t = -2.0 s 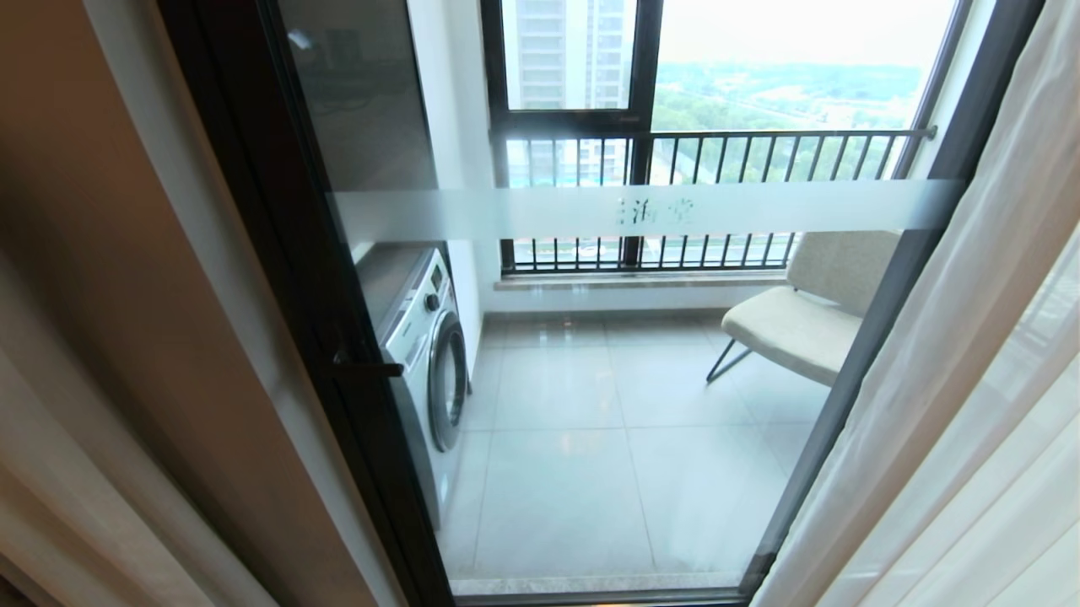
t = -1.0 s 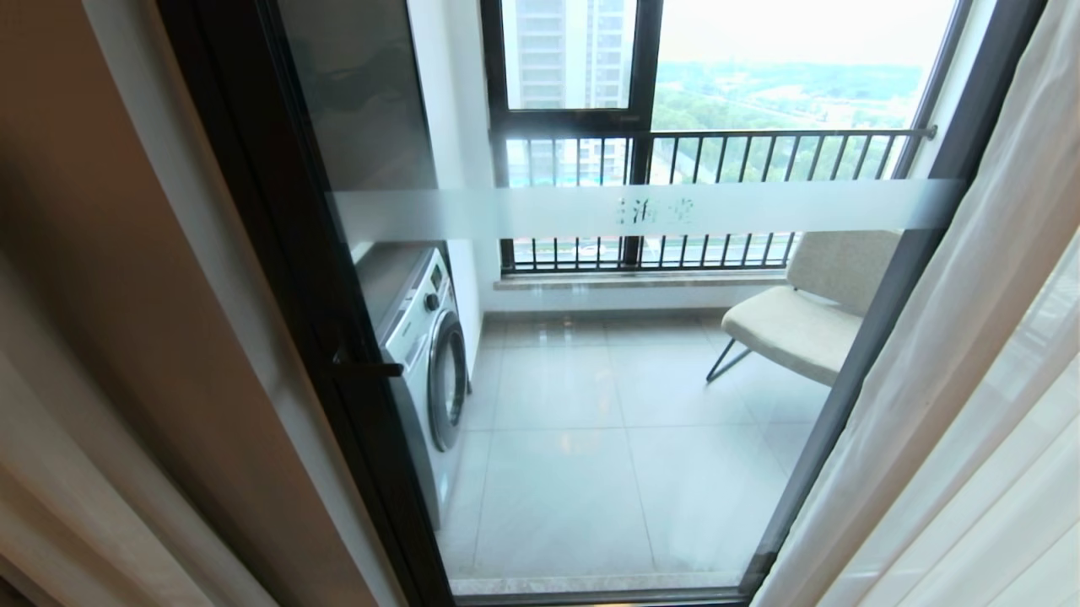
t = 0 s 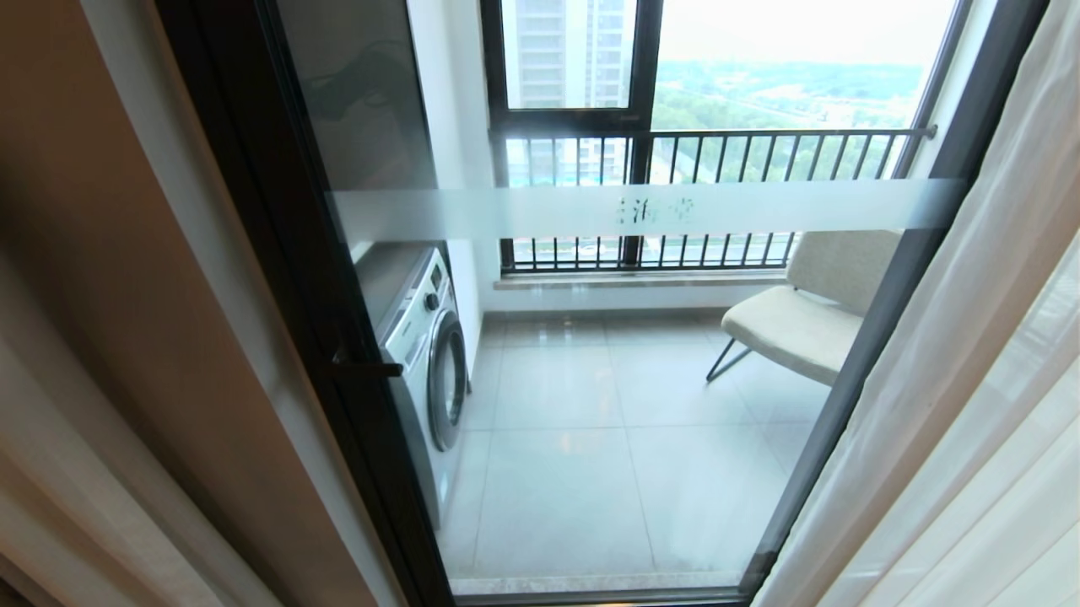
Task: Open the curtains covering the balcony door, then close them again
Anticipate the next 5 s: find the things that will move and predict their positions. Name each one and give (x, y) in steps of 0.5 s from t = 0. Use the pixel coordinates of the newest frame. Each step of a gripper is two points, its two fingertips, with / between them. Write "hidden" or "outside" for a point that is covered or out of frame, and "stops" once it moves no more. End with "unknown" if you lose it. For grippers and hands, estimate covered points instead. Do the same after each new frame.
sheer white curtain: (84, 481) (84, 477) (85, 470) (91, 456) (111, 413) (133, 369) (155, 346) (163, 339) (161, 336) stops
robot gripper: outside outside outside outside outside (108, 48)/(113, 57) (175, 62)/(181, 72) (197, 66)/(202, 76) (212, 72)/(217, 83) stops

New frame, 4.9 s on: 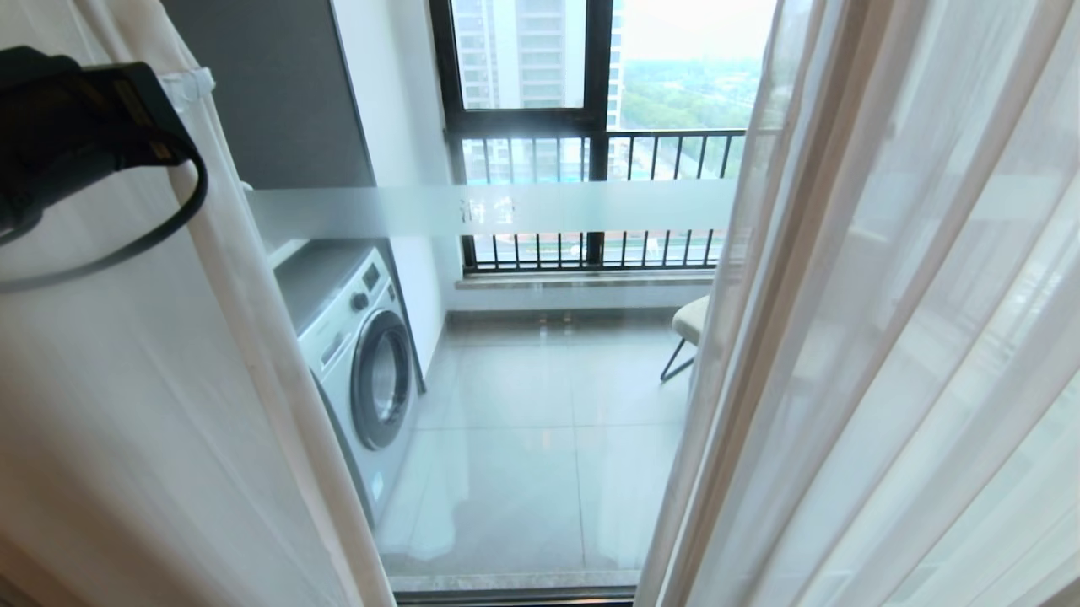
sheer white curtain: (155, 334) (158, 334) (159, 336) (158, 337) (156, 337) (163, 335) (170, 332) (180, 330) (209, 323) (262, 310) (321, 306)
robot gripper: (206, 74)/(211, 84) (210, 73)/(215, 84) (204, 84)/(209, 95) (202, 88)/(207, 98) (206, 84)/(211, 94) (214, 80)/(219, 90) (228, 73)/(233, 83) (253, 60)/(258, 70) (297, 49)/(302, 61) outside outside

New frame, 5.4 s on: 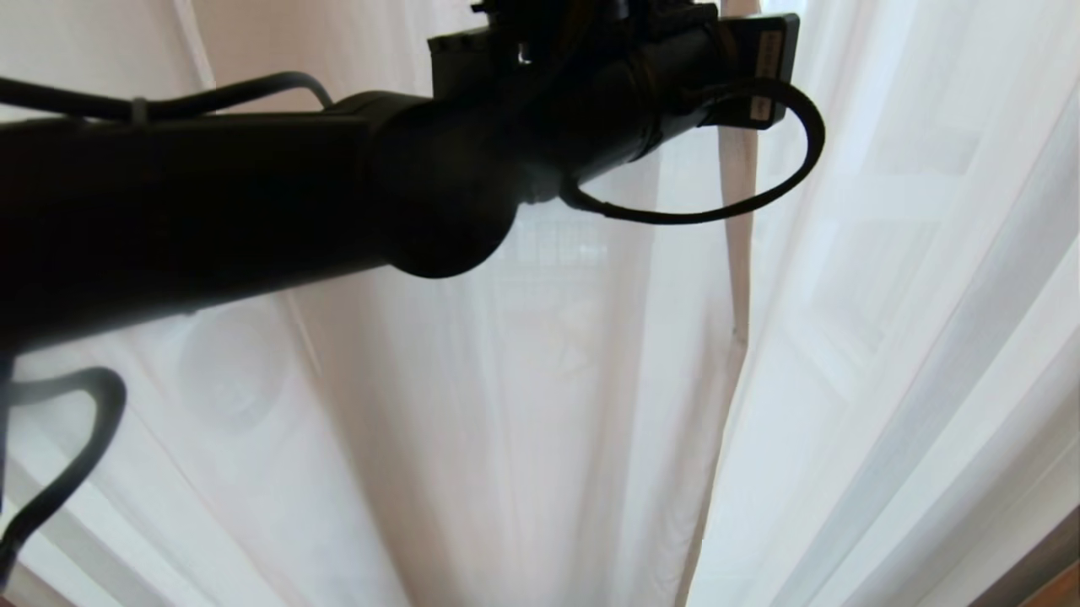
sheer white curtain: (368, 303) (323, 306) (260, 315) (203, 328) (175, 333) (169, 334) (167, 336) (161, 337) (153, 340) stops
robot gripper: (731, 56)/(739, 64) (618, 36)/(627, 44) (451, 9)/(459, 17) (302, 37)/(309, 46) (242, 53)/(249, 63) (228, 57)/(253, 65) (192, 94)/(228, 99) (125, 148)/(162, 148) outside outside outside

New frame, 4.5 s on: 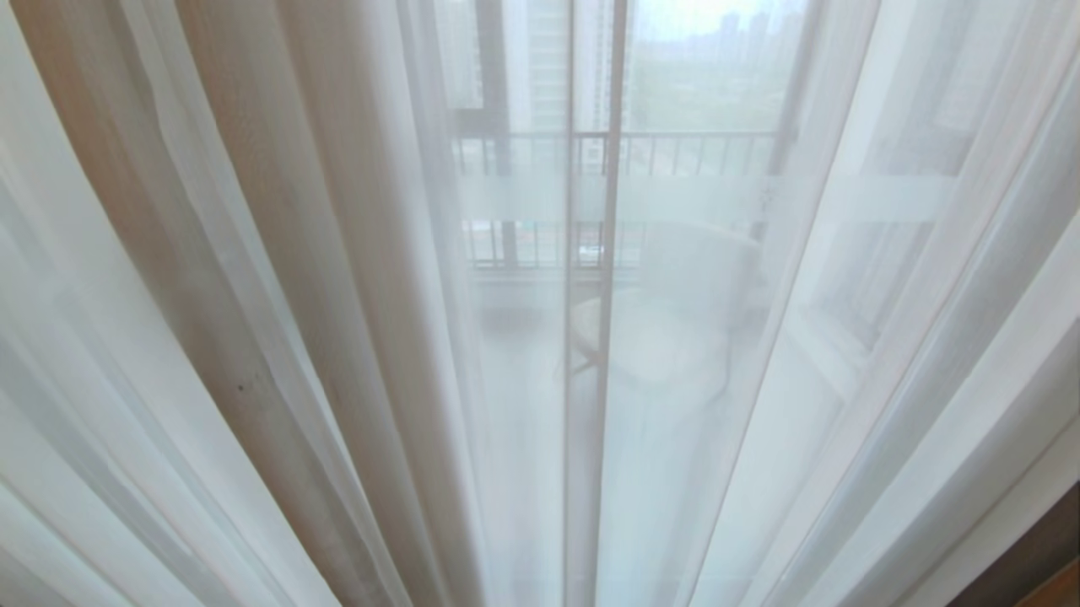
sheer white curtain: (148, 341) (148, 341) (151, 341) (152, 341) (152, 341) (152, 341) (152, 341) (156, 339) (178, 333) (222, 321) (267, 310)

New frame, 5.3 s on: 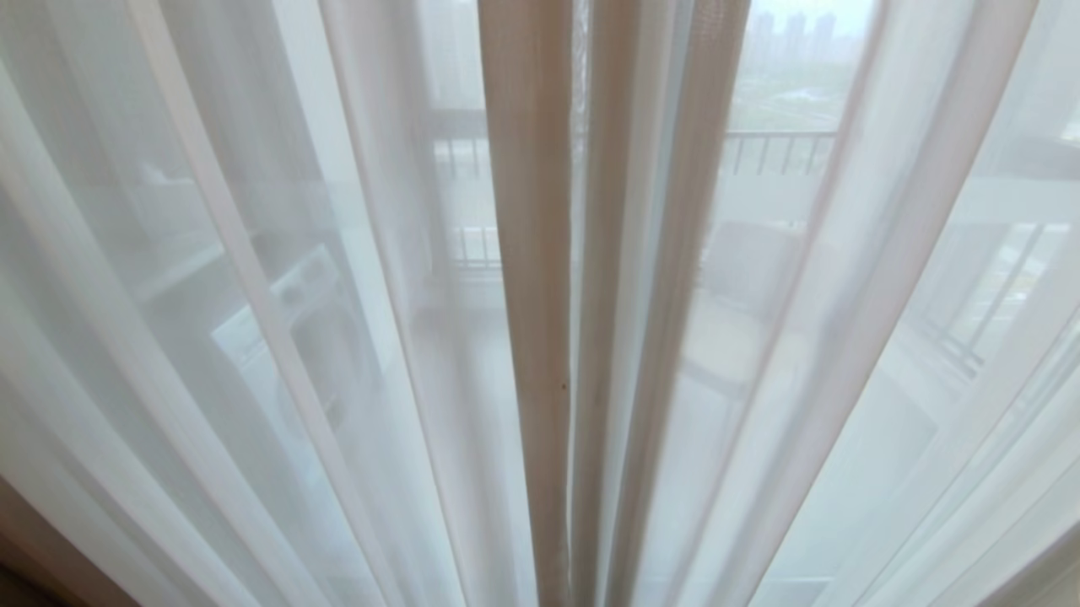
sheer white curtain: (290, 303) (351, 297) (422, 295) (482, 295) (531, 295) (581, 295) (602, 295) (616, 295) (631, 295) stops

